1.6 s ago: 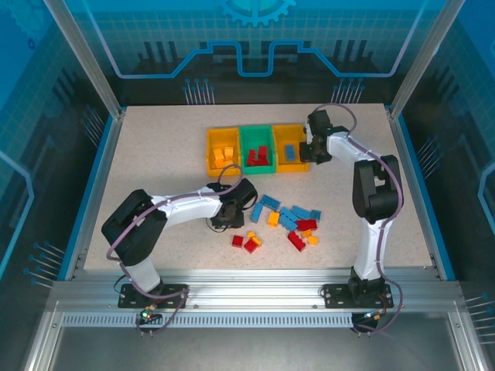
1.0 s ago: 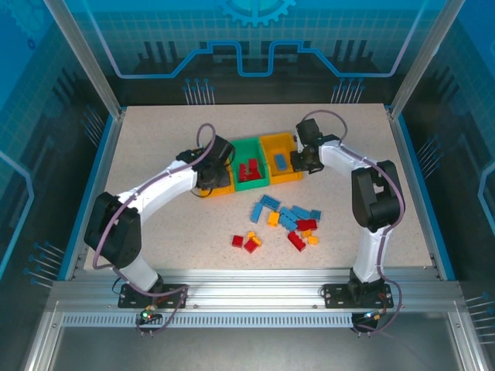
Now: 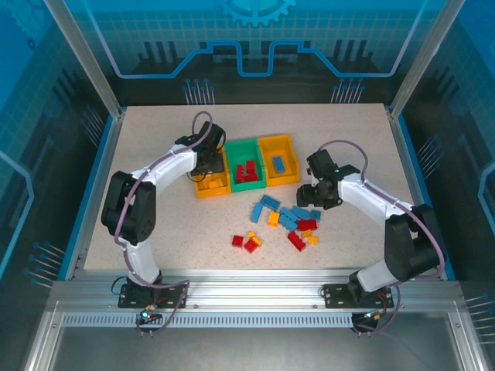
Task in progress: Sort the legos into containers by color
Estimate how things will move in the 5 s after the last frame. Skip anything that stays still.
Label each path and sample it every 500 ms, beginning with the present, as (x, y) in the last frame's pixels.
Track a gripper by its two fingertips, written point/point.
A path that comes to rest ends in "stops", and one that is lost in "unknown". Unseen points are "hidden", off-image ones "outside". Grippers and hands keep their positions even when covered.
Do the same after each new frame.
small blue brick: (316, 216) (316, 216) (317, 216) (320, 217) hidden hidden hidden (269, 165) stops
robot's left gripper: (200, 170)/(216, 167) (200, 173)/(220, 170) (198, 179)/(219, 177) (198, 180)/(219, 178) (198, 183)/(219, 181) (208, 191)/(232, 191) (234, 205)/(257, 212) (247, 209)/(260, 215) (253, 204)/(259, 206) (271, 154)/(278, 155) (266, 156)/(280, 158)
robot's right gripper: (303, 201)/(320, 201) (308, 211)/(324, 212) (311, 212)/(324, 214) (318, 215)/(330, 218) (320, 218)/(328, 219) (300, 172)/(307, 173) (281, 155)/(288, 156) (272, 156)/(290, 158) (289, 170)/(311, 171) (291, 201)/(314, 203) (288, 206)/(310, 209)

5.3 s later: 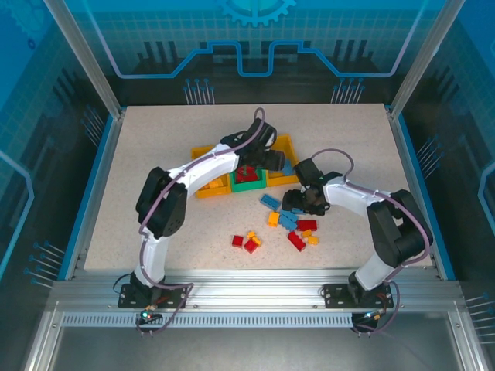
long blue brick: (298, 209) (300, 208) (298, 196) (284, 163) (280, 161) (277, 160) stops
robot's left gripper: (263, 161)/(279, 163) (254, 168)/(271, 170) (240, 184)/(257, 186) (234, 204)/(256, 206) (236, 216)/(258, 220) (251, 220)/(271, 227) (262, 221)/(282, 228) (265, 220)/(277, 225) (262, 215)/(270, 218) (227, 178)/(237, 179) (212, 160)/(222, 159)
robot's right gripper: (288, 207)/(309, 210) (292, 206)/(309, 208) (292, 192)/(308, 194) (280, 156)/(294, 160) (274, 151)/(292, 156) (279, 152)/(298, 158) (284, 156)/(304, 162) (297, 160)/(317, 167) (300, 179)/(321, 182) (275, 201)/(293, 194) (264, 205)/(279, 194)

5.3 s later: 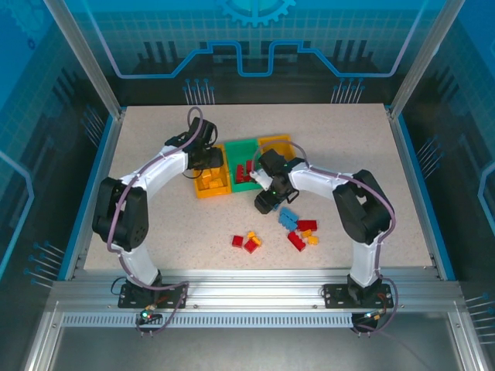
long blue brick: (270, 202) (270, 202) (278, 170) (279, 161) (276, 166) stops
robot's left gripper: (205, 163)/(217, 161) (198, 172)/(221, 167) (198, 185)/(224, 181) (220, 202)/(246, 206) (238, 216)/(256, 223) (235, 227)/(250, 235) (227, 235)/(243, 242) (230, 238)/(244, 244) (231, 237)/(240, 240) (232, 215)/(242, 218) (240, 166)/(249, 168)
robot's right gripper: (262, 208)/(274, 197) (267, 203)/(272, 198) (272, 171)/(278, 169) (276, 151)/(283, 151) (272, 155)/(289, 155) (279, 157)/(298, 157) (289, 164)/(308, 165) (295, 168)/(315, 169) (302, 173)/(322, 175) (306, 202)/(325, 203) (311, 217)/(324, 218)

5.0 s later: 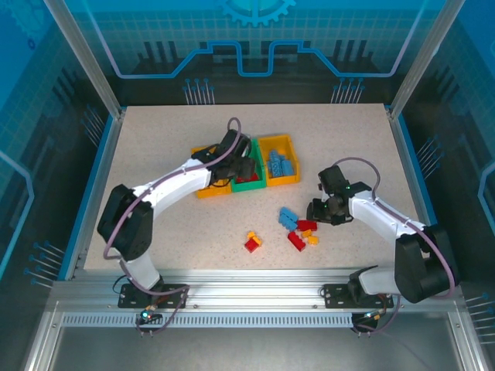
long red brick: (307, 225) (307, 225) (307, 224) (311, 218) (313, 216) (316, 212) (315, 212) (314, 212) (311, 207) (299, 182) (256, 158)
robot's left gripper: (240, 166)/(249, 167) (240, 157)/(252, 158) (234, 163)/(252, 163) (229, 168)/(248, 168) (228, 169)/(247, 169) (225, 175)/(243, 175) (221, 182)/(239, 181) (218, 183)/(237, 183) (214, 184)/(233, 183) (207, 193)/(227, 191) (214, 201)/(234, 201)
robot's right gripper: (311, 217)/(324, 219) (314, 220)/(321, 221) (313, 221)/(318, 222) (321, 218)/(323, 218) (322, 214)/(323, 214) (314, 202)/(326, 205) (305, 213)/(328, 215) (303, 213)/(323, 213) (305, 211)/(320, 210) (291, 182)/(305, 182) (249, 155)/(262, 157)

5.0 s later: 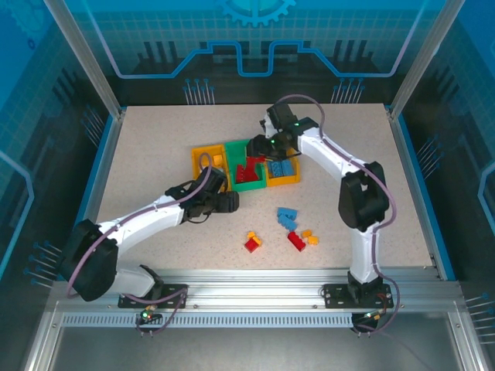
long red brick: (256, 158) (249, 151) (242, 156) (240, 158) (240, 158) (240, 158) hidden hidden (240, 158) stops
square red brick: (251, 245) (251, 245) (251, 245) (251, 245) (246, 237) (233, 200) hidden hidden (242, 179) stops
long red brick: (296, 241) (296, 241) (296, 241) (296, 241) (296, 241) (296, 241) (296, 241) (296, 241) hidden (278, 219) (255, 166)
robot's left gripper: (214, 201)/(233, 201) (229, 227)/(249, 235) (241, 238)/(258, 250) (243, 242)/(255, 251) (244, 242)/(252, 248) (226, 205)/(235, 209) (233, 159)/(242, 161) (235, 160)/(247, 160) (227, 155)/(250, 155) (213, 173)/(238, 171) (204, 194)/(229, 192)
robot's right gripper: (249, 155)/(262, 157) (242, 150)/(256, 153) (237, 149)/(255, 153) (246, 151)/(265, 154) (275, 176)/(297, 177) (293, 210)/(312, 207) (289, 231)/(304, 225) (291, 242)/(305, 236) (294, 247)/(302, 242) (280, 224)/(285, 222) (252, 171)/(256, 171)

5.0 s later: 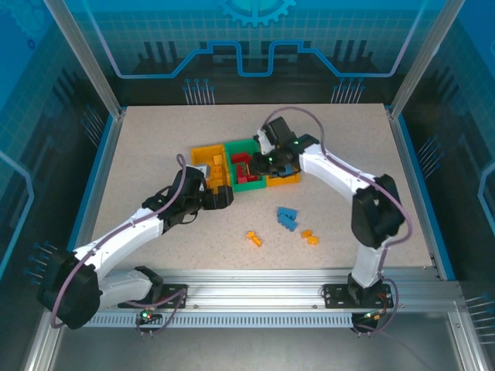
long red brick: (254, 166) hidden (242, 165) stops
long blue brick: (287, 213) (287, 213) (287, 213) (287, 213) (287, 213) (287, 213) (285, 194) (282, 146) (280, 148) stops
robot's left gripper: (204, 194)/(229, 193) (214, 209)/(239, 212) (220, 211)/(244, 217) (215, 211)/(240, 215) (210, 212)/(235, 216) (208, 213)/(234, 217) (208, 214)/(234, 217) (211, 218)/(236, 221) (220, 220)/(245, 226) (235, 227)/(257, 235) (239, 231)/(257, 235)
robot's right gripper: (251, 171)/(255, 170) (240, 152)/(247, 152) (239, 157)/(259, 157) (277, 204)/(304, 204) (274, 208)/(299, 211) (278, 211)/(295, 212) (276, 190)/(293, 190) (274, 143)/(290, 145) (269, 143)/(292, 145) (284, 156)/(308, 159) (291, 166)/(315, 169)

